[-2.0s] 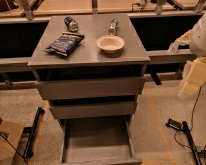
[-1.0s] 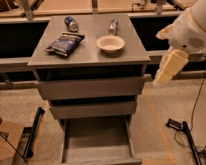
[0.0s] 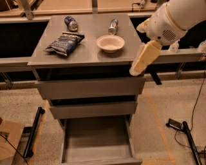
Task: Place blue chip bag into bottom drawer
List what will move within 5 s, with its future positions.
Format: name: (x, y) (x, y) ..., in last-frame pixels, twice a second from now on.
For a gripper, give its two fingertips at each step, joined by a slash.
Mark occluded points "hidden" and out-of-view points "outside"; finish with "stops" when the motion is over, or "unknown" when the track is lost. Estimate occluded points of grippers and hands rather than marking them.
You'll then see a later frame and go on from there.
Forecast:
blue chip bag: (65, 44) (65, 44) (65, 44) (65, 44) (65, 44) (65, 44) (65, 44) (62, 42) (59, 43) (58, 42) (53, 47)
robot gripper: (133, 73)/(137, 29) (103, 54)/(107, 10) (80, 45)/(84, 2) (79, 48)/(84, 5) (73, 53)/(81, 14) (63, 55)/(73, 23) (56, 56)/(67, 31) (54, 57)/(64, 34) (55, 55)/(61, 41) (59, 48)/(61, 44) (57, 47)/(59, 44)

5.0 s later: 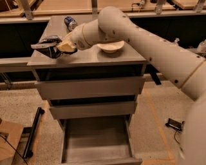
blue chip bag: (53, 47) (48, 62) (47, 69) (49, 79) (54, 102) (61, 123) (63, 131) (76, 139) (82, 143) (84, 142) (91, 132)
robot gripper: (57, 47)/(59, 44) (55, 61)/(57, 56) (55, 68)/(57, 62) (57, 78)/(59, 71) (61, 100)/(63, 94) (68, 122)/(70, 116) (69, 130)/(71, 124) (81, 138)/(83, 133) (86, 143)/(88, 138) (88, 141)/(90, 137) (95, 133)/(96, 129)

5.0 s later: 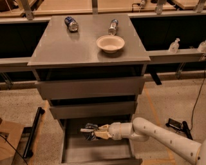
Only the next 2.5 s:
blue chip bag: (91, 132) (100, 130) (101, 136) (98, 143) (95, 149) (93, 153)
robot gripper: (95, 133)/(96, 129) (102, 130)/(104, 127) (102, 136)/(104, 133) (99, 143)/(101, 141) (97, 150)/(99, 147) (95, 154)/(97, 151)

